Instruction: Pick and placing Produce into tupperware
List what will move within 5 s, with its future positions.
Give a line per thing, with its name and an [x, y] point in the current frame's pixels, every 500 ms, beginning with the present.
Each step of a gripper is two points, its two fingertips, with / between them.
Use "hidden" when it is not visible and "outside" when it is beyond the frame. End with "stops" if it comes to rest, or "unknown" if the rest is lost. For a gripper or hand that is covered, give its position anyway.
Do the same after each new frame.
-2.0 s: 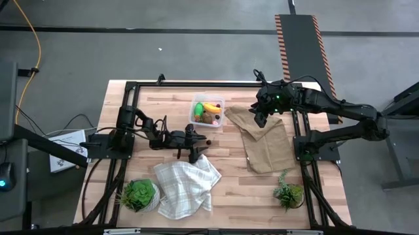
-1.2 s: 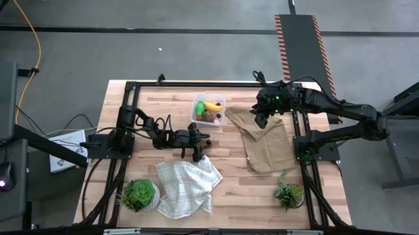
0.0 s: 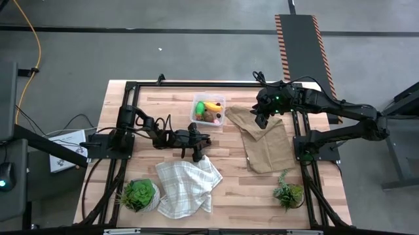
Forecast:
robot's left gripper: [210, 140]/[211, 144] [212, 141]/[212, 146] [214, 140]/[215, 144] [214, 134]/[215, 138] [216, 124]/[217, 128] [206, 102]/[208, 106] [197, 100]/[199, 103] [201, 98]/[202, 101] [204, 103]/[206, 106] [205, 105]/[207, 108] [207, 104]/[210, 110]
robot's right gripper: [250, 111]/[252, 108] [251, 112]/[253, 108] [251, 112]/[253, 108] [251, 112]/[252, 109] [247, 110]/[249, 106] [246, 109]/[248, 106] [243, 103]/[245, 101] [242, 102]/[244, 99] [243, 103]/[245, 100] stops

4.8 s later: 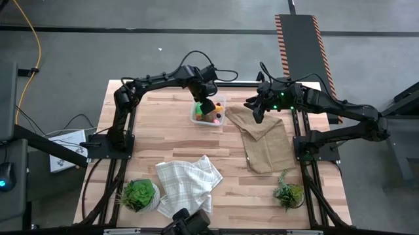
robot's left gripper: [205, 104]/[209, 109] [208, 101]/[211, 104] [212, 87]/[212, 87] [205, 103]/[205, 103] [160, 101]/[160, 101] [157, 115]/[157, 115] [166, 113]/[166, 113] [171, 121]/[171, 121] [168, 122]/[168, 122] [171, 129]/[171, 129] [167, 131]/[167, 131]
robot's right gripper: [244, 104]/[245, 101] [246, 108]/[247, 105] [261, 103]/[261, 100] [280, 107]/[280, 107] [301, 100]/[301, 100] [293, 106]/[293, 106] [284, 113]/[284, 113] [280, 113]/[280, 113] [279, 114]/[279, 114] stops

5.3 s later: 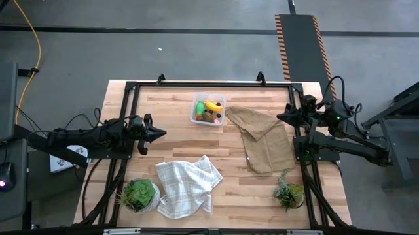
robot's right gripper: [276, 116]/[276, 116] [276, 115]/[276, 115] [276, 115]/[276, 115] [279, 116]/[279, 116] [288, 120]/[288, 120] [281, 116]/[281, 116] [280, 118]/[280, 118] [280, 118]/[280, 118] [268, 121]/[268, 121] [263, 125]/[263, 125] [263, 124]/[263, 124]

